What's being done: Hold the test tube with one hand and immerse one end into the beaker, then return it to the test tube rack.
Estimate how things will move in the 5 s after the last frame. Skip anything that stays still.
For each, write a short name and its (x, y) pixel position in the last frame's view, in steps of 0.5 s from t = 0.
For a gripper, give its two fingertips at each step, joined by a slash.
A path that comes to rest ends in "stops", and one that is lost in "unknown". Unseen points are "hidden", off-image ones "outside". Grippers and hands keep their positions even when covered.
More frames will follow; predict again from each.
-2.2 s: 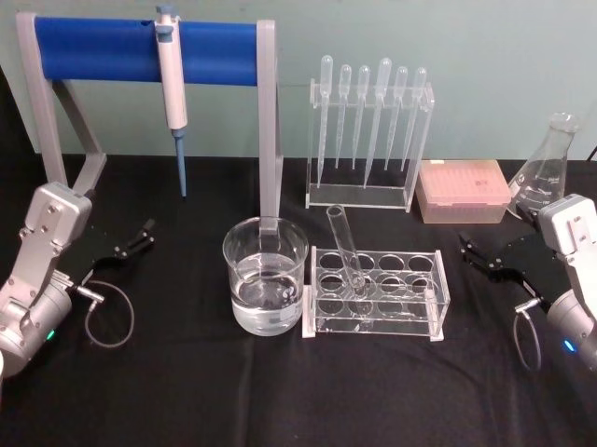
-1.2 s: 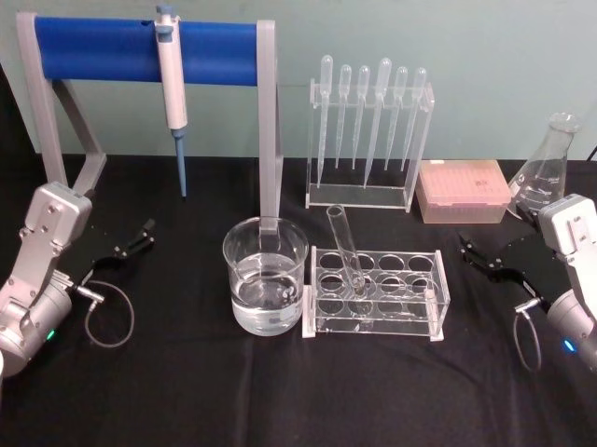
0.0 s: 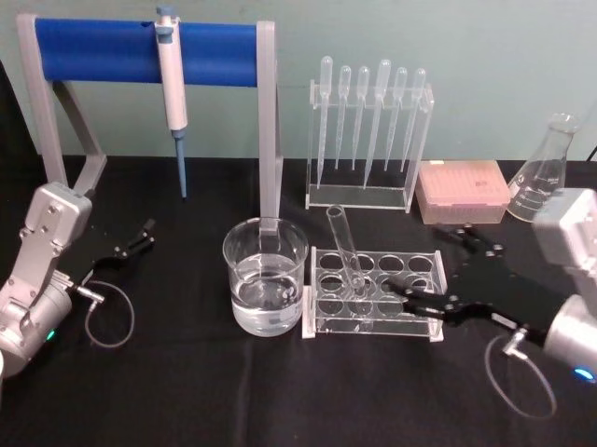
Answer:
glass test tube: (351, 264) (351, 264) (351, 264) (351, 264) (362, 235) (373, 205) (378, 193) stops
robot's right gripper: (399, 285)/(442, 235) (342, 275)/(380, 224) (320, 263)/(355, 218) (324, 252)/(343, 228) (338, 229)/(348, 218) (366, 166)/(378, 157) stops

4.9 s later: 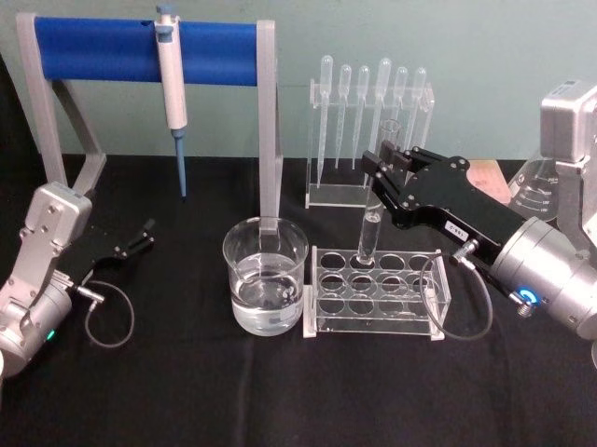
glass test tube: (378, 193) (378, 193) (378, 193) (370, 188) (328, 162) (281, 185) (266, 230) (269, 244) stops
robot's right gripper: (368, 164)/(380, 155) (368, 164)/(380, 155) (368, 164)/(380, 155) (368, 164)/(380, 155) (332, 135)/(345, 126) (257, 153)/(269, 143) (251, 212)/(262, 201) (255, 223)/(265, 213) stops

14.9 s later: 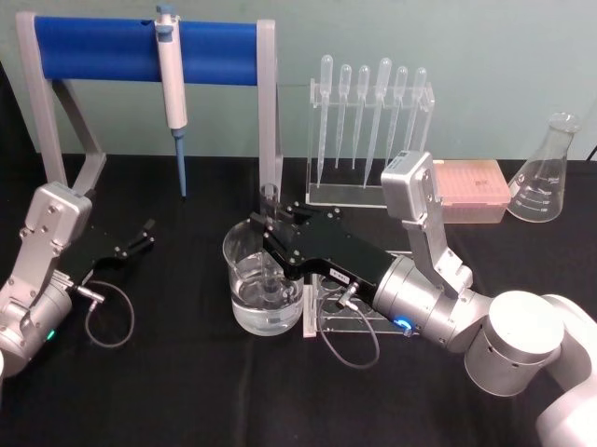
glass test tube: (271, 247) (271, 247) (271, 247) (275, 230) (285, 189) (296, 148) (322, 145) (372, 197) (369, 217) (366, 238) (363, 259)
robot's right gripper: (256, 223)/(266, 213) (256, 223)/(266, 213) (256, 223)/(266, 213) (256, 223)/(266, 213) (255, 219)/(265, 209) (258, 140)/(269, 129) (317, 105)/(330, 94) (361, 170)/(373, 161) (360, 191)/(372, 182) (354, 213)/(365, 204) (349, 233)/(360, 224)

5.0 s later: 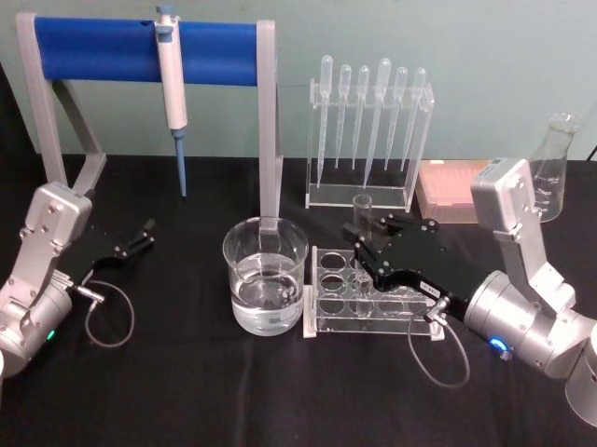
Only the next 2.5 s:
robot's right gripper: (349, 233)/(360, 224) (341, 248)/(362, 228) (399, 277)/(444, 241) (484, 257)/(542, 232) (495, 251)/(556, 230) (496, 252)/(557, 231)

